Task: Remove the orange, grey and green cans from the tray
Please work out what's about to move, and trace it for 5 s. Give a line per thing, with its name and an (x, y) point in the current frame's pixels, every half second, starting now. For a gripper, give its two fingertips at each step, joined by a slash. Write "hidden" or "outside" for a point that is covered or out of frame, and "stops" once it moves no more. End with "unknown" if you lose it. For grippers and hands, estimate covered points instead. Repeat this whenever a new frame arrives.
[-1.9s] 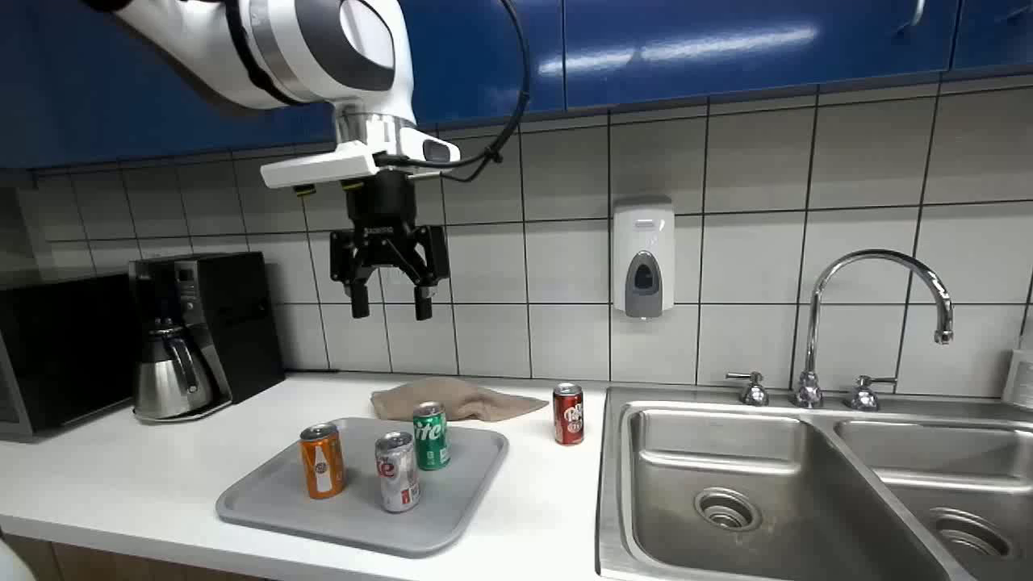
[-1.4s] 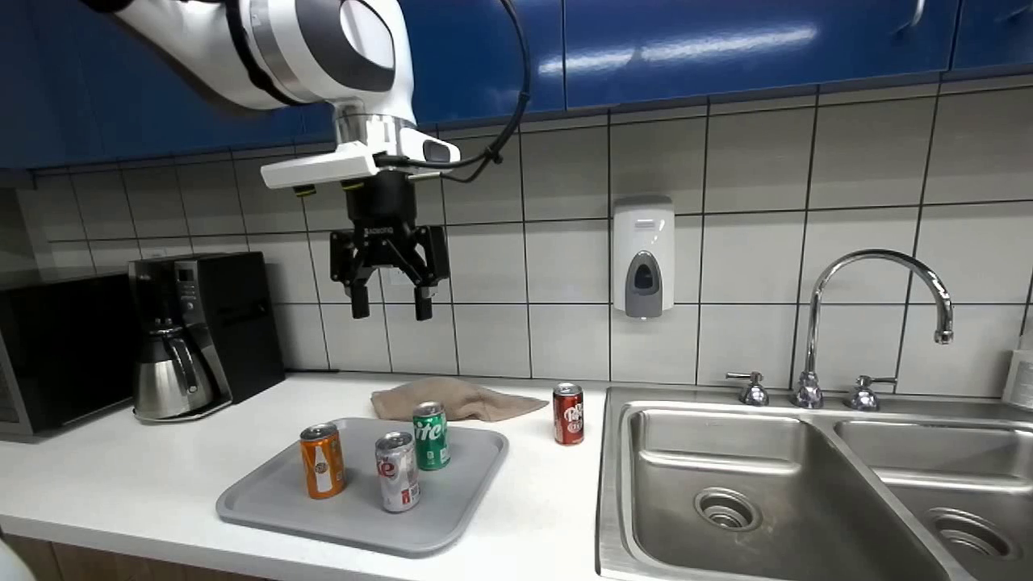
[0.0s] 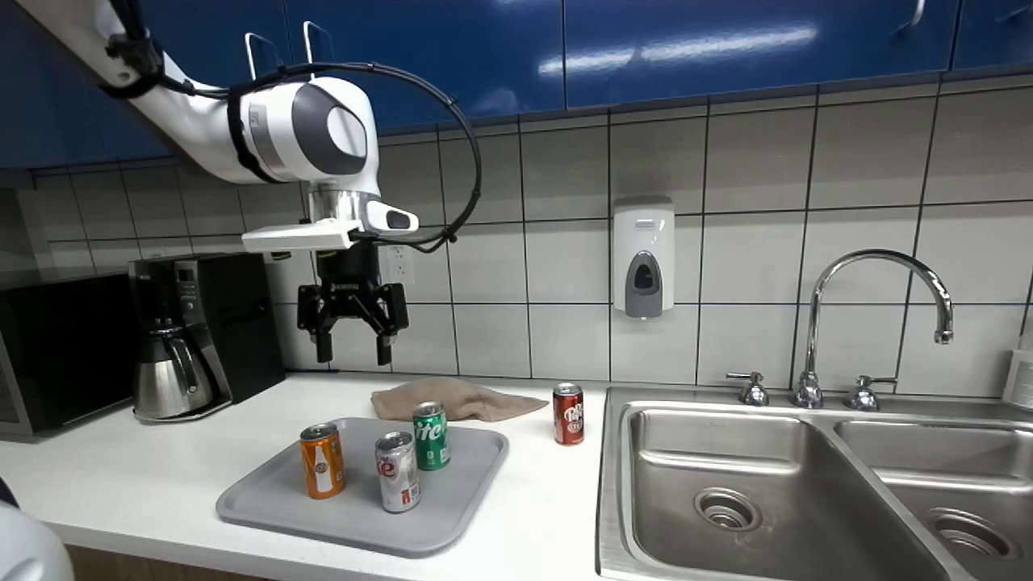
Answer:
gripper: (386, 363)/(329, 362) (358, 383)/(302, 383) (344, 394)/(293, 393) (335, 399)/(289, 397) (317, 413)/(271, 410) (332, 411)/(286, 412) (343, 418)/(297, 419) (346, 425)/(300, 425) (350, 433)/(305, 432) (352, 440)/(306, 439) (349, 449)/(304, 447)

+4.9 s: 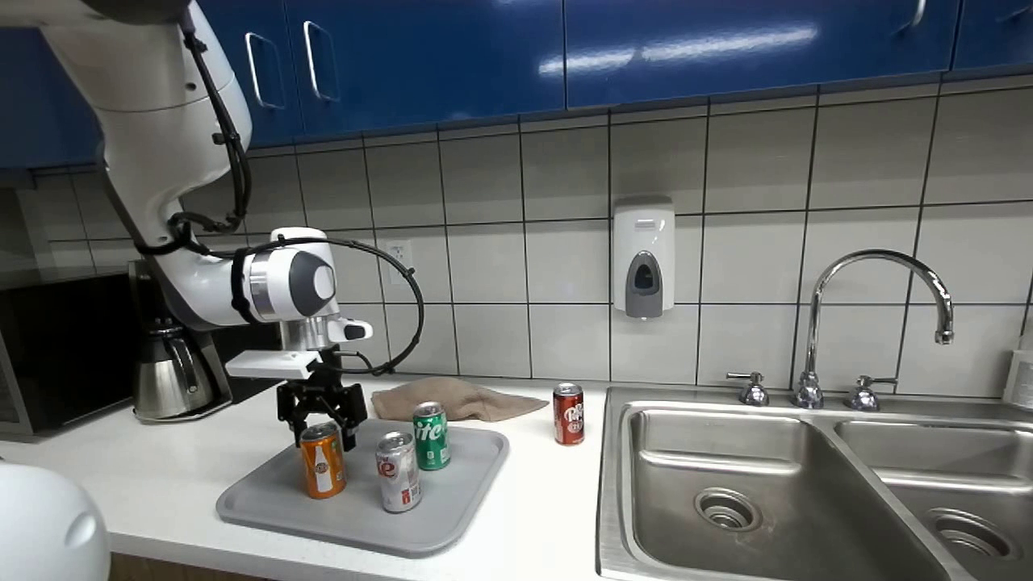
orange soda can: (323, 460) (323, 460) (323, 460) (322, 460) (313, 457) (282, 444) (252, 431) (234, 428) (232, 436) (229, 443) (228, 448)
gripper: (350, 447)/(304, 445) (347, 453)/(302, 450) (344, 457)/(299, 452) (336, 463)/(306, 460) (331, 457)/(301, 454) (298, 439)/(266, 437) (265, 428)/(231, 428) (248, 425)/(213, 425) (242, 429)/(207, 431) (244, 437)/(208, 441) (247, 444)/(212, 449)

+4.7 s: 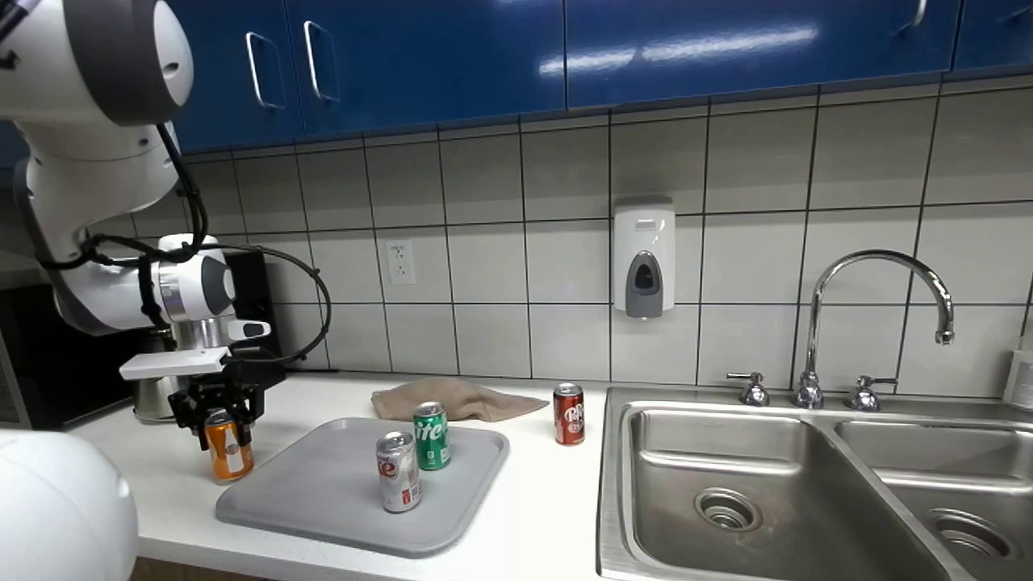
gripper: (246, 442)/(211, 447) (246, 446)/(211, 450) (255, 433)/(202, 440) (260, 409)/(209, 415) (299, 377)/(250, 383) (346, 369)/(300, 372) (409, 366)/(359, 367) (429, 367)/(376, 367) (429, 367)/(376, 367) (408, 371)/(354, 372) (427, 391)/(371, 392)

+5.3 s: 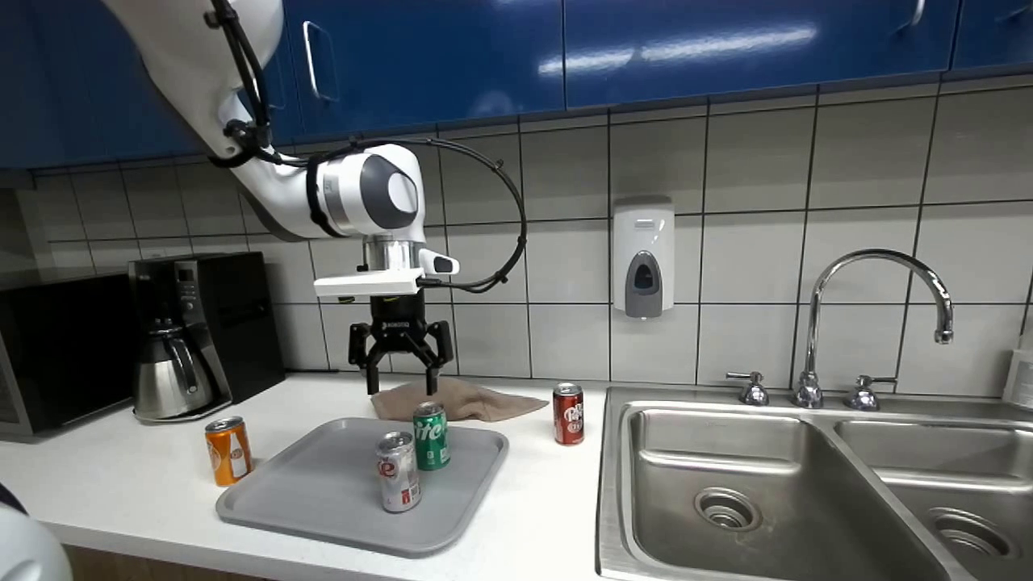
gripper: (432, 394)/(376, 394) (432, 411)/(377, 412) (431, 418)/(376, 421) (423, 430)/(367, 434) (424, 438)/(368, 443) (423, 449)/(366, 456) (422, 457)/(365, 464) (421, 461)/(364, 468) (422, 463)/(365, 470) (416, 471)/(373, 476) (414, 470)/(377, 475)

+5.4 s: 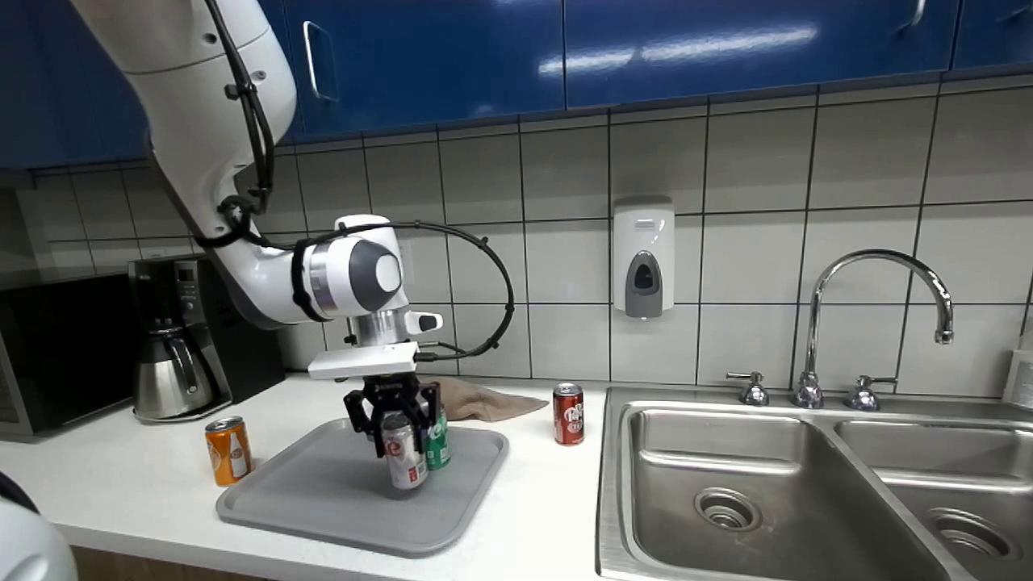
grey Diet Coke can: (403, 450) (432, 443) (461, 437) (480, 450) (494, 466) (500, 482) (506, 480) stops
gripper: (421, 452)/(384, 456) (450, 440)/(413, 444) (481, 437)/(443, 439) (500, 452)/(461, 452) (514, 471)/(474, 469) (520, 487)/(480, 485) (527, 483)/(489, 482) (528, 481)/(490, 480) (528, 481)/(490, 480) (537, 473)/(481, 472) (540, 443)/(484, 443)

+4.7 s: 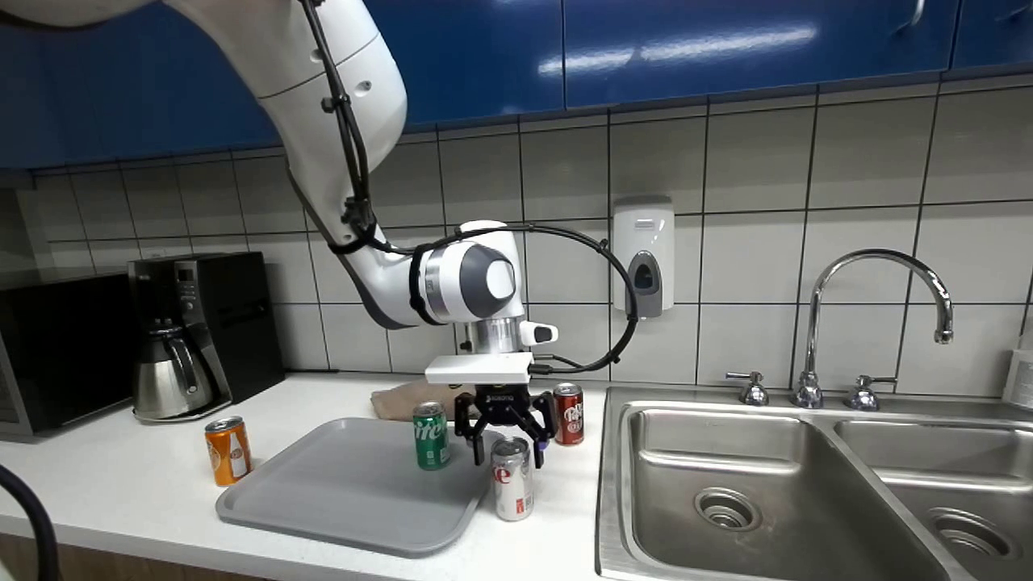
gripper: (538, 467)/(482, 466) (537, 433)/(482, 434) (510, 411)/(458, 412) (481, 398)/(430, 399) (453, 398)/(402, 400) (445, 401)/(394, 404) (448, 406)/(399, 409) (451, 414)/(402, 415) (452, 421)/(403, 422) (452, 425)/(404, 427) (445, 430)/(413, 431)

